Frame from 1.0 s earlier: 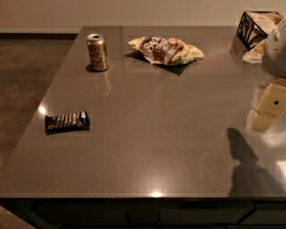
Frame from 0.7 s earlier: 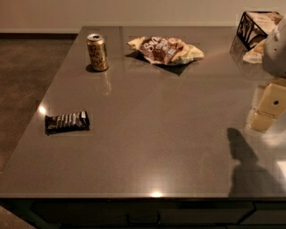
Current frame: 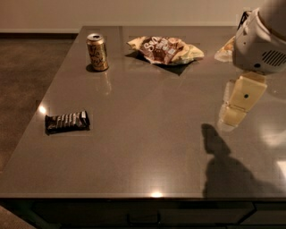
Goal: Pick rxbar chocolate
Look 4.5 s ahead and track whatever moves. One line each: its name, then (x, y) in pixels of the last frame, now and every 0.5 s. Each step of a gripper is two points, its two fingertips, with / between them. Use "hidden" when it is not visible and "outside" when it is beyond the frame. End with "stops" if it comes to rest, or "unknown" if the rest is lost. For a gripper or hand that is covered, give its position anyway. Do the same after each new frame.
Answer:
black rxbar chocolate bar: (67, 123) (67, 123) (67, 123) (67, 123) (67, 123) (67, 123) (67, 123) (67, 123) (66, 125) (78, 106)
robot gripper: (225, 129)/(223, 112) (182, 132)/(181, 112) (139, 134)/(140, 112) (103, 138)/(106, 113) (83, 143)/(86, 115) (73, 147)/(76, 117) (69, 146)/(71, 116) (68, 139)/(69, 116) (69, 132)/(68, 122) (82, 113)/(82, 104)

